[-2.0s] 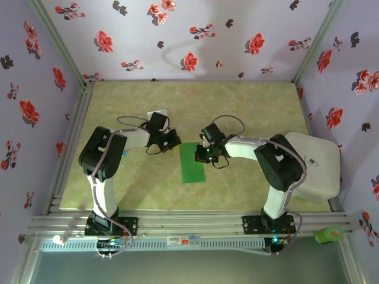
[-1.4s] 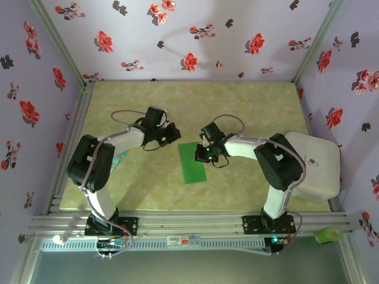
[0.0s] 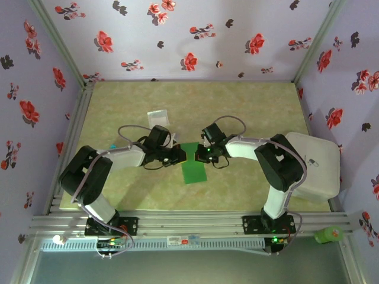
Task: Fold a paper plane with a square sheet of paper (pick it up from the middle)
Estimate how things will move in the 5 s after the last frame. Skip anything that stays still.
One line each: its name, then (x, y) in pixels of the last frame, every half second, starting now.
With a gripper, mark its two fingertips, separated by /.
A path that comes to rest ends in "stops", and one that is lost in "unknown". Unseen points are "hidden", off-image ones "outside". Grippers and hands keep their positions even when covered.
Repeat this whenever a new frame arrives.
robot's left gripper: (187, 159)/(188, 159) (188, 171)/(189, 170) (189, 169)/(190, 169) (189, 180)/(190, 180) (185, 185)/(186, 185) (175, 160)/(176, 160) (182, 145)/(183, 145) (186, 146)/(187, 145) (185, 152)/(186, 151) stops
robot's right gripper: (198, 160)/(198, 160) (198, 160)/(198, 160) (198, 160)/(198, 160) (198, 160)/(198, 160) (198, 160)/(198, 160) (198, 160)/(199, 160) (214, 168)/(216, 169) (211, 170)/(211, 170) (210, 174)/(214, 176) (206, 173)/(210, 176) (203, 167)/(207, 171)

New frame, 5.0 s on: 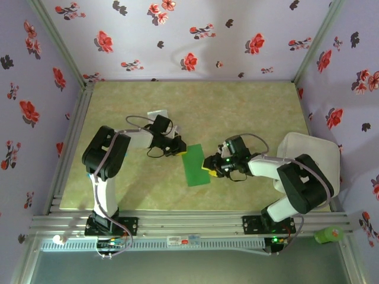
green folded paper: (195, 165) (194, 161) (194, 157) (196, 156) stops
robot's left gripper: (186, 151)/(187, 151) (186, 146)/(189, 144) (183, 140)/(190, 140) (194, 165)/(200, 174) (200, 165)/(205, 176) (200, 162)/(204, 170) (201, 166)/(202, 166) (199, 162)/(199, 162) stops
robot's right gripper: (203, 167)/(207, 171) (202, 163)/(203, 164) (204, 162)/(204, 162) (203, 160)/(203, 160) (203, 159)/(203, 160) (203, 159)/(203, 159) (203, 159)/(204, 161) (212, 156)/(217, 161) (209, 165)/(209, 165) (201, 171)/(201, 171) (208, 172)/(208, 172)

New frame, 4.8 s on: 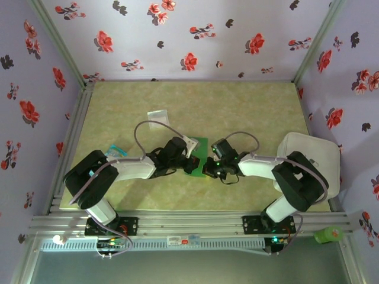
green folded paper: (196, 157) (198, 156) (199, 154) (200, 153) (201, 154) (201, 154) (203, 154) stops
robot's left gripper: (199, 161)/(199, 161) (201, 161)/(201, 161) (203, 159)/(203, 159) (198, 154)/(198, 154) (197, 156)/(197, 156) (197, 155)/(197, 156) (196, 155)/(196, 155) (198, 152)/(198, 152) stops
robot's right gripper: (204, 172)/(204, 172) (210, 172)/(210, 172) (205, 168)/(206, 168) (209, 169)/(209, 169) (209, 169)/(209, 169) stops

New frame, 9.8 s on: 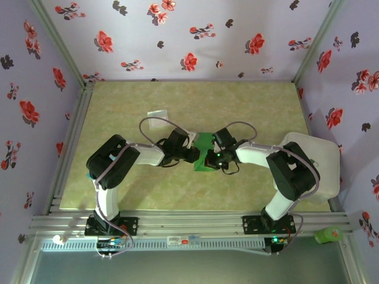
robot's left gripper: (199, 154)/(199, 154) (199, 154)/(199, 154) (199, 154)/(199, 154) (199, 154)/(199, 154) (198, 154)/(199, 154) (199, 154)/(199, 154) (198, 154)/(199, 154) (198, 154)/(199, 154) (198, 154)/(199, 154) (198, 154)/(199, 154) (188, 144)/(193, 145)
robot's right gripper: (207, 165)/(207, 165) (209, 161)/(209, 161) (202, 155)/(202, 155) (203, 158)/(203, 158) (207, 150)/(207, 150) (210, 153)/(210, 153) (213, 150)/(213, 150) (220, 144)/(220, 144) (206, 151)/(206, 151) (207, 155)/(207, 155) (207, 155)/(207, 155)

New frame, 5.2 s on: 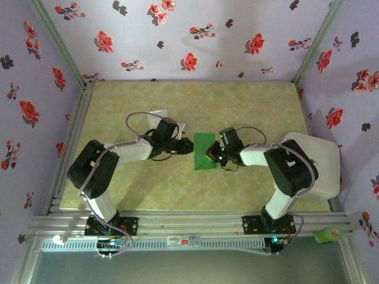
robot's left gripper: (193, 148)/(194, 148) (205, 161)/(206, 161) (204, 164)/(205, 164) (202, 167)/(202, 167) (199, 169)/(200, 169) (198, 165)/(199, 165) (203, 160)/(203, 160) (201, 164)/(202, 164) stops
robot's right gripper: (207, 155)/(207, 155) (207, 155)/(207, 155) (207, 155)/(207, 155) (207, 155)/(207, 155) (208, 155)/(208, 155) (208, 155)/(208, 155) (208, 155)/(208, 155) (209, 154)/(209, 154) (205, 158)/(205, 158) (212, 155)/(212, 155) (221, 150)/(221, 150)

